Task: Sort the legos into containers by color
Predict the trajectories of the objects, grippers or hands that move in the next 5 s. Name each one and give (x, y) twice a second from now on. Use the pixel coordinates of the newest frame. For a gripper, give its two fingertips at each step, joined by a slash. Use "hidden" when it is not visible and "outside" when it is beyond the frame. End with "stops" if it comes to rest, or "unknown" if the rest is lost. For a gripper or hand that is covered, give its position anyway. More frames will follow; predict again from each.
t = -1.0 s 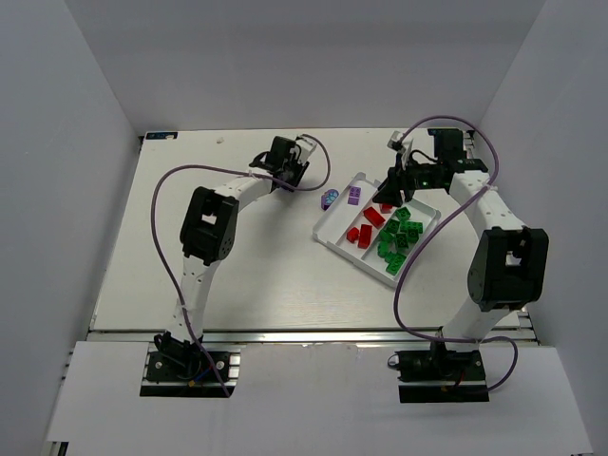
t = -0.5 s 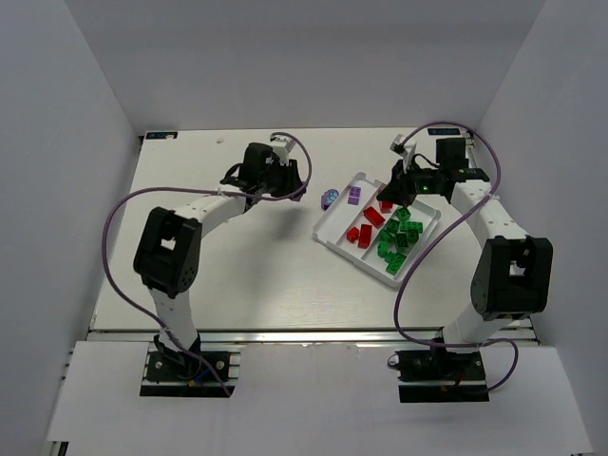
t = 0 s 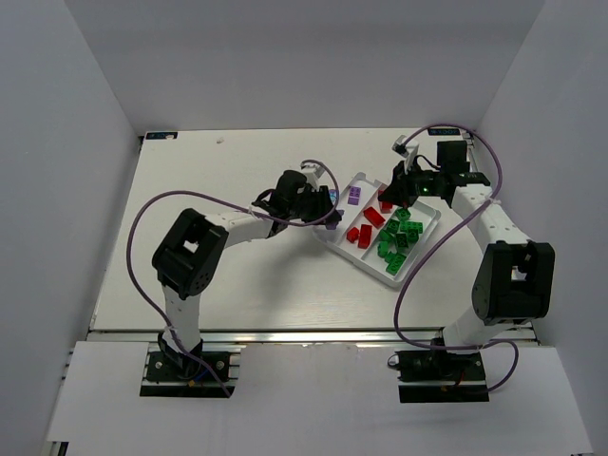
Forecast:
rounded purple lego with blue print: (330, 199) (330, 199) (330, 199) (330, 199) (330, 199) (330, 199) hidden hidden (319, 191) hidden hidden
left gripper: (329, 225)/(339, 217) (341, 215)/(338, 190) (324, 209)/(314, 175) (290, 222)/(271, 189) (268, 240)/(242, 212) (268, 244)/(242, 215) (268, 244)/(243, 215) (269, 244)/(244, 215) (268, 245)/(243, 215) stops
right gripper: (379, 199)/(401, 206) (379, 200)/(401, 207) (357, 190)/(373, 193) (331, 188)/(342, 189) (323, 197)/(336, 193) (321, 202)/(333, 196) (319, 208)/(331, 202) (315, 211)/(327, 207) (307, 205)/(323, 197) (290, 206)/(304, 201) (293, 201)/(306, 198)

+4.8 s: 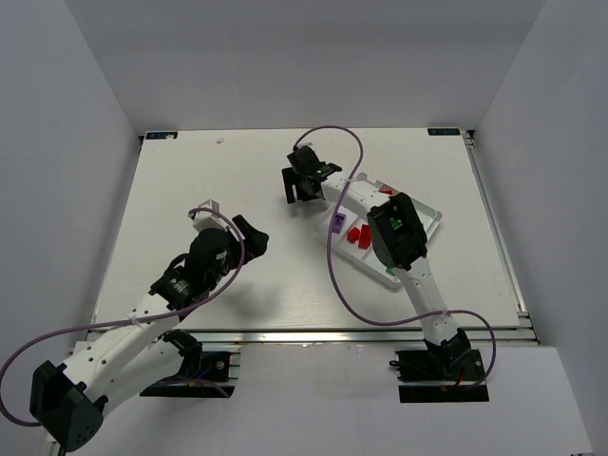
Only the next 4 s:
rounded purple lego with blue print: hidden hidden hidden (348, 179) (351, 195) (351, 201) stops
right gripper: (290, 203)/(303, 199) (298, 197)/(310, 196) (325, 186)/(334, 178) (347, 187)/(354, 174) (349, 202)/(360, 196) (352, 199)/(366, 201) (365, 189)/(379, 197) (381, 194)/(397, 199) (391, 210)/(410, 206)

